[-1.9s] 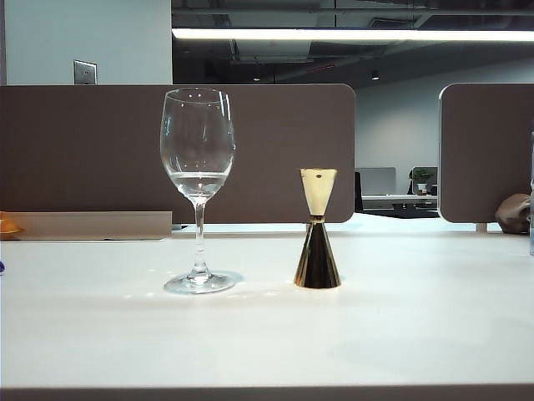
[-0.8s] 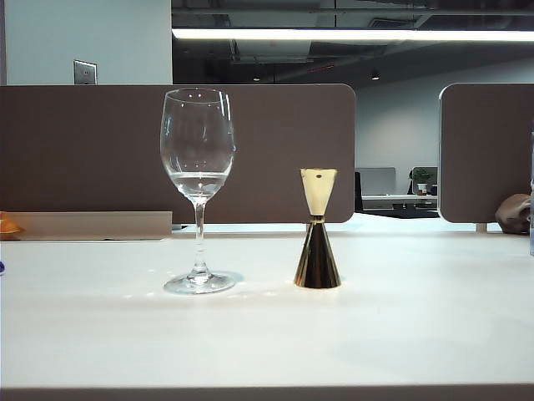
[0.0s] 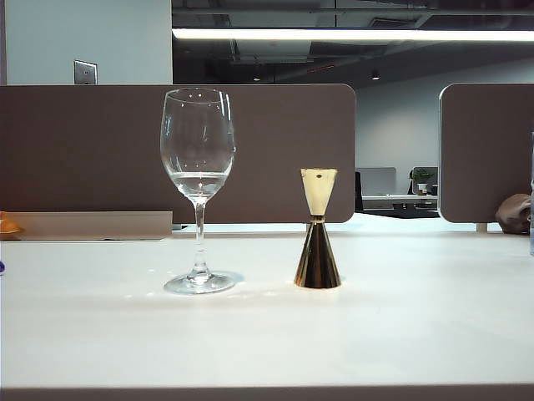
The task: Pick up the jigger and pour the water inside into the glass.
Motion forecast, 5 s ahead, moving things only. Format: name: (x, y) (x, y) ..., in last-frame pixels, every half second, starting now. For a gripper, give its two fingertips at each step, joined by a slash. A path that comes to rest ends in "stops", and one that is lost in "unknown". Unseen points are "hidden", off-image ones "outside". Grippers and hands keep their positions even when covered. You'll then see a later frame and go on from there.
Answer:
robot's right gripper: outside outside outside (387, 122)/(402, 129) (385, 173)/(402, 181) (400, 197)/(417, 201) (371, 172)/(386, 176) (337, 209)/(363, 216) (324, 216)/(361, 225) (296, 222)/(328, 230) (293, 230)/(321, 236)

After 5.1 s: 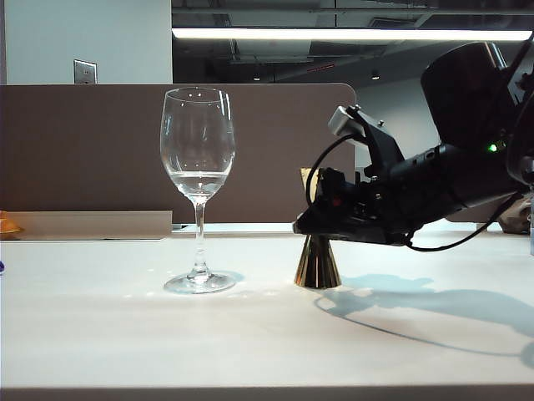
gold metal jigger: (318, 229) (318, 229) (318, 229) (320, 227) (320, 224) (322, 179) (318, 112) (304, 57) (270, 81) (264, 95) (268, 100)
robot's right gripper: (292, 230)/(321, 236) (288, 214)/(316, 220) (293, 222)/(312, 226) (297, 218)/(307, 220) (298, 220)/(306, 221) (301, 180)/(308, 182) (293, 81)/(300, 84) (286, 53)/(294, 56) (245, 84)/(253, 85) (232, 97)/(240, 97) (246, 104)/(253, 103)

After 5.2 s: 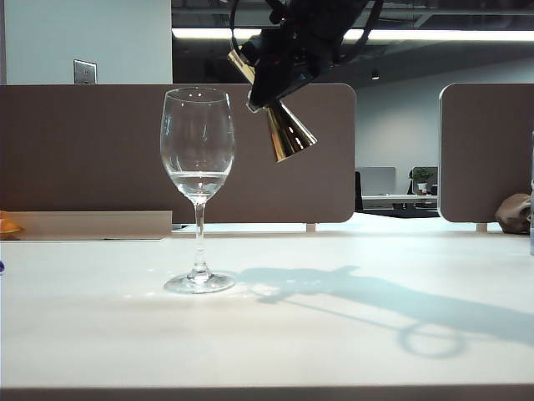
gold metal jigger: (270, 101) (263, 91) (258, 87) (255, 86) (255, 83) (258, 77) (259, 65) (254, 44) (270, 29) (334, 41) (371, 131)
robot's right gripper: (247, 105)/(254, 102) (235, 87)/(241, 84) (238, 94)/(243, 90) (234, 94)/(236, 88) (229, 89)/(230, 81) (242, 87)/(240, 79) (241, 74)/(239, 65) (235, 47)/(234, 38) (226, 36)/(225, 27) (315, 52)/(322, 48) (360, 127)/(368, 127)

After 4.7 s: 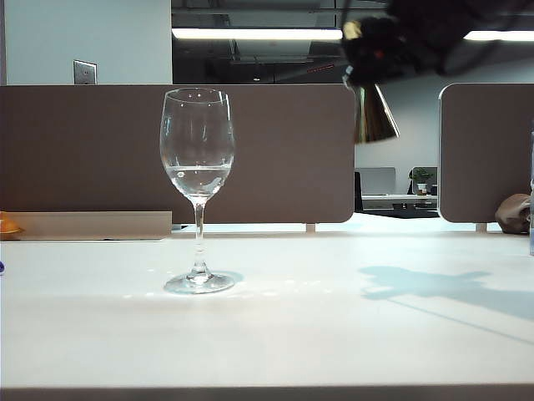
gold metal jigger: (368, 82) (373, 176) (365, 206) (357, 227) stops
robot's right gripper: (348, 81)/(356, 79) (350, 171)/(358, 171) (345, 199)/(352, 199) (333, 221)/(340, 221) (331, 223)/(339, 222) (332, 238)/(348, 237) (332, 232)/(370, 229) (363, 216)/(417, 213) (433, 176)/(469, 175) outside outside

